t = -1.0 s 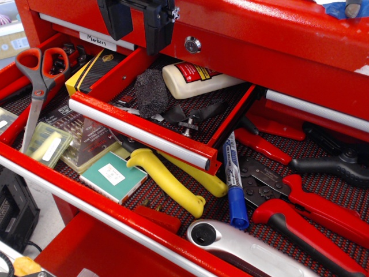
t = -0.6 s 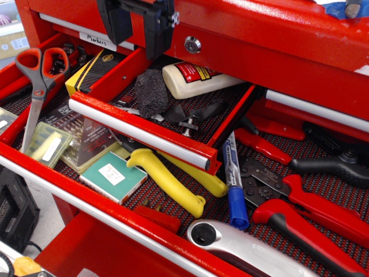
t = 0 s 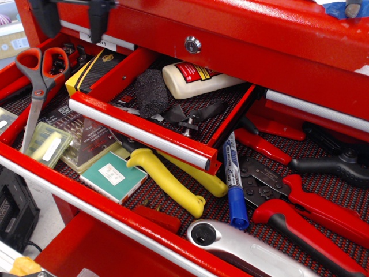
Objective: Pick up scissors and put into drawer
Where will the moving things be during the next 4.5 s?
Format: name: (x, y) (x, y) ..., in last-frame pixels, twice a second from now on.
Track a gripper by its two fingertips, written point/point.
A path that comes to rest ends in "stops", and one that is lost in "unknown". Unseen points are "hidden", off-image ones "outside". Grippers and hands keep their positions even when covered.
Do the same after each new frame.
orange and gray scissors: (39, 88) (39, 88) (39, 88) (39, 88) (42, 85) (42, 75) (18, 39) (49, 26) (118, 32) (175, 55)
black robot gripper: (52, 37)/(96, 43) (30, 55)/(69, 58) (27, 78)/(65, 80) (25, 101)/(62, 102) (29, 103)/(58, 104) (29, 92)/(48, 95) (4, 53)/(14, 57) (39, 40)/(51, 43) (104, 49)/(134, 47) (178, 78)/(200, 75)

